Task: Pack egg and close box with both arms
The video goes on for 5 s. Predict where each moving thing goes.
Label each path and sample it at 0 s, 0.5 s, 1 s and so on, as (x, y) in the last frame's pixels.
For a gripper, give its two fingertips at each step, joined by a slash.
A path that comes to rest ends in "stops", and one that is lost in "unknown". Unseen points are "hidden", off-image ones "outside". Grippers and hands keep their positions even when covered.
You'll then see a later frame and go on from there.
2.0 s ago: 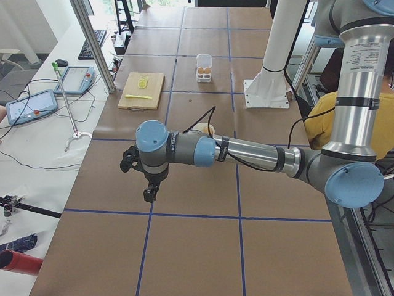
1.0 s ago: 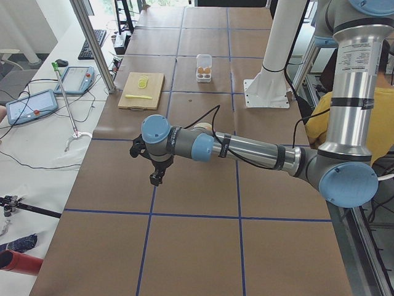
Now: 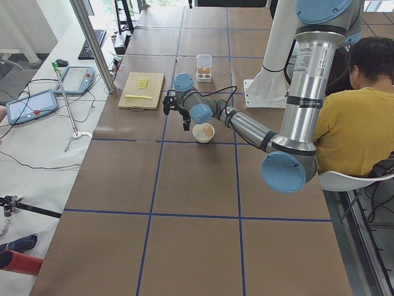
robot's left gripper: (187, 130)/(188, 115) (193, 129)/(196, 116) (198, 132)/(201, 121) (200, 134)/(203, 123) (201, 133)/(204, 124) (202, 135)/(205, 126) (205, 135)/(208, 126) (205, 136)/(208, 127) (206, 135)/(208, 127) (203, 128)/(206, 120) (194, 114)/(197, 107)

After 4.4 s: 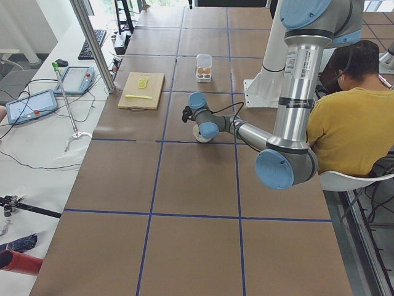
robot's left gripper: (205, 131)/(207, 123) (197, 121)/(199, 113) (200, 95)/(202, 88) (203, 77)/(205, 70) (203, 72)/(206, 66) (203, 72)/(205, 66) (201, 74)/(205, 62) (197, 73)/(202, 61) (186, 77)/(191, 64) (171, 86)/(177, 71) (161, 96)/(169, 80)
robot's right gripper: (192, 8)/(191, 4) (192, 8)/(191, 4) (191, 8)/(190, 4) (191, 8)/(189, 4) (190, 8)/(189, 4) (190, 8)/(189, 4) (191, 8)/(189, 4) (191, 9)/(189, 6) (190, 22)/(189, 19) (194, 47)/(194, 44) (201, 72)/(202, 68)

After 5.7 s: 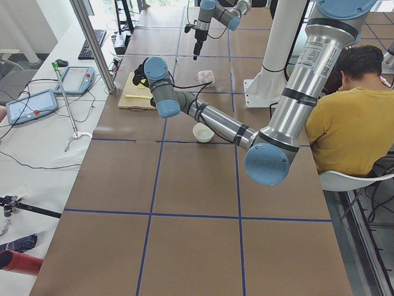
robot's left gripper: (157, 103)/(165, 87) (152, 128)/(163, 113) (135, 158)/(150, 144) (121, 182)/(139, 167) (138, 198)/(150, 178) (144, 199)/(156, 180) (143, 200)/(155, 181) (145, 201)/(157, 182) (154, 203)/(164, 183) (155, 203)/(164, 183) (156, 202)/(162, 180)
robot's right gripper: (195, 60)/(198, 55) (188, 42)/(190, 36) (181, 14)/(180, 9) outside outside (187, 0)/outside (188, 1)/outside stops

